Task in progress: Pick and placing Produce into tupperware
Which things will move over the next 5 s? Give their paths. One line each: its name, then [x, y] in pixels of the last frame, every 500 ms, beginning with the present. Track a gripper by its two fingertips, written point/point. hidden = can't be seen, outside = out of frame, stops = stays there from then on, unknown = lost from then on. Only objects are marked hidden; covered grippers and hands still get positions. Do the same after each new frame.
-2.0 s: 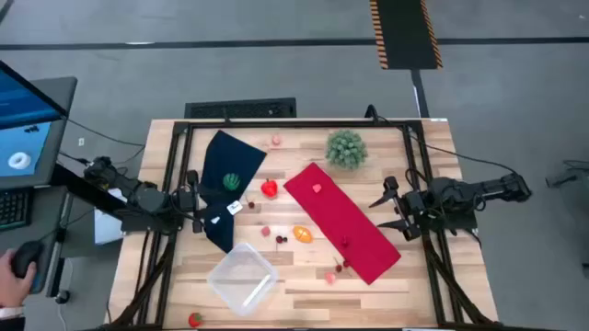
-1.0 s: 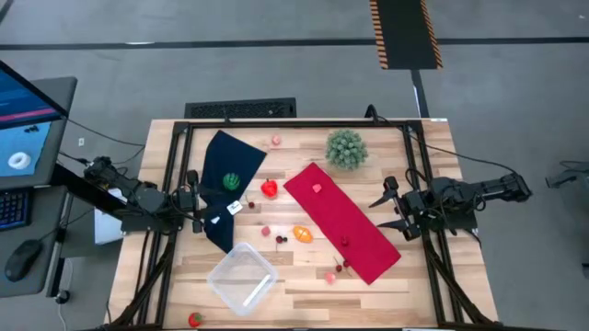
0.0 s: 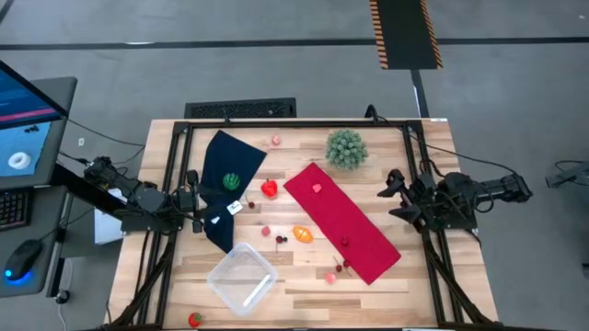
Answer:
robot's left gripper: [224, 194]/[225, 205] [224, 194]/[225, 205] [224, 194]/[225, 205] [224, 193]/[225, 203] [221, 186]/[222, 195] stops
robot's right gripper: [391, 210]/[379, 194] [383, 207]/[374, 191] [363, 203]/[363, 188] [360, 222]/[362, 209] [345, 234]/[349, 221] [341, 235]/[347, 224] [343, 238]/[347, 230] [344, 237]/[346, 232] [344, 237]/[346, 233] [345, 234]/[345, 234] [344, 232]/[344, 232]

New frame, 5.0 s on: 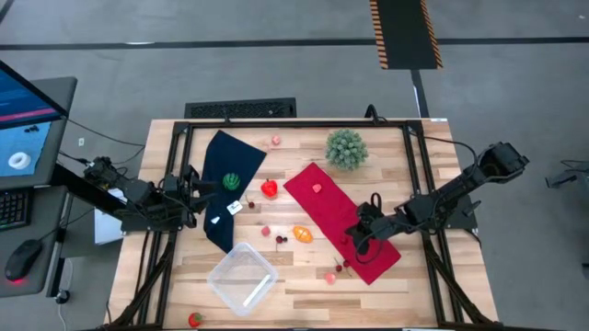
red cherry: [343, 239] [316, 248] [289, 257] [267, 268] [259, 273] stops
robot's right gripper: [344, 232]/[344, 232] [331, 232]/[331, 232] [298, 248]/[298, 248] [263, 271]/[263, 271] [257, 275]/[256, 268] [283, 258]/[281, 243] [320, 270]/[321, 255] [342, 273]/[350, 261] [340, 281]/[350, 272] [341, 284]/[350, 274] [341, 285]/[347, 276]

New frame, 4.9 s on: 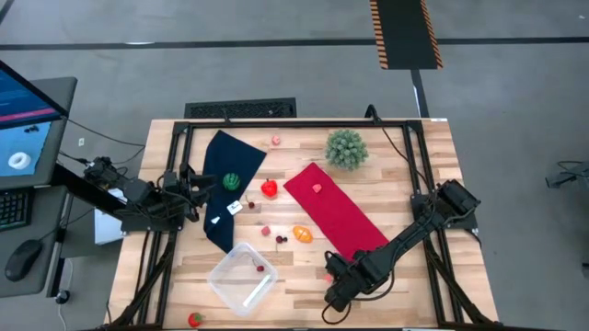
robot's right gripper: [337, 288]/[343, 280] [347, 277]/[352, 269] [351, 275]/[355, 268] [352, 275]/[355, 270] [349, 276]/[352, 271] [346, 277]/[348, 273] [344, 276]/[346, 272] [347, 275]/[349, 270] [349, 277]/[351, 274] [351, 275]/[351, 274] [347, 269]/[347, 269]

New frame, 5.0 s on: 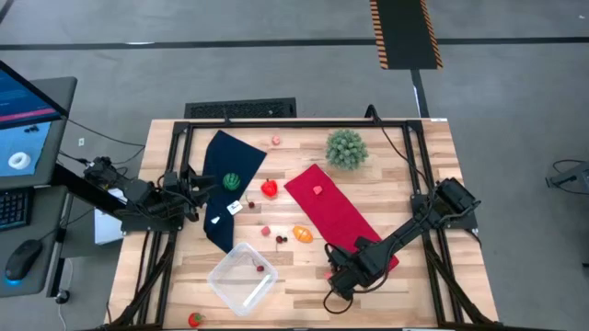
dark red cherry: hidden hidden [277, 257] [263, 263] [245, 269] [248, 264] [251, 259] stops
robot's right gripper: [347, 269]/[347, 269] [333, 257]/[333, 257] [293, 260]/[293, 260] [268, 273]/[268, 273] [256, 271]/[256, 271] [255, 271]/[255, 266] [278, 266]/[278, 260] [320, 276]/[322, 264] [327, 281]/[330, 266] [331, 280]/[333, 266] [339, 275]/[342, 260]

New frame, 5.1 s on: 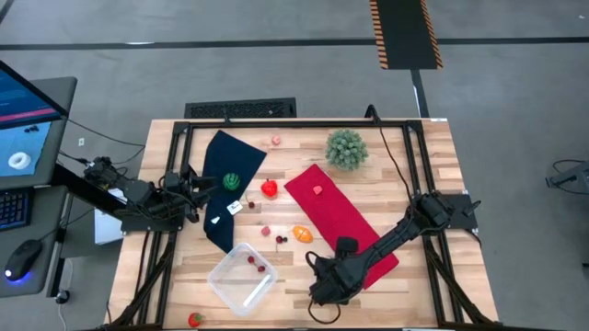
robot's right gripper: [339, 275]/[342, 260] [337, 278]/[339, 263] [341, 279]/[343, 264] [340, 278]/[342, 266] [337, 277]/[338, 269] [318, 277]/[318, 269] [297, 263]/[297, 255] [274, 273]/[272, 265] [260, 276]/[258, 268] [255, 278]/[253, 269] [251, 281]/[250, 273]

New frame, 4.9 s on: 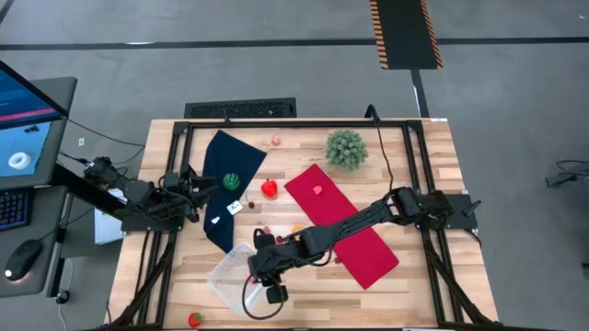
robot's left gripper: [218, 178]/[219, 187] [218, 178]/[219, 187] [218, 178]/[219, 187] [218, 179]/[219, 188] [218, 179]/[219, 188] [218, 180]/[219, 188] [224, 183]/[225, 192] [246, 193]/[249, 202] [293, 214]/[296, 224] [309, 219]/[313, 229] [311, 214]/[315, 224]
robot's right gripper: [254, 281]/[252, 274] [251, 277]/[249, 269] [248, 280]/[245, 265] [256, 269]/[252, 252] [294, 261]/[288, 240] [342, 241]/[340, 222] [363, 235]/[363, 218] [371, 240]/[371, 224] [373, 241]/[372, 225] [378, 234]/[377, 219] [366, 228]/[362, 212]

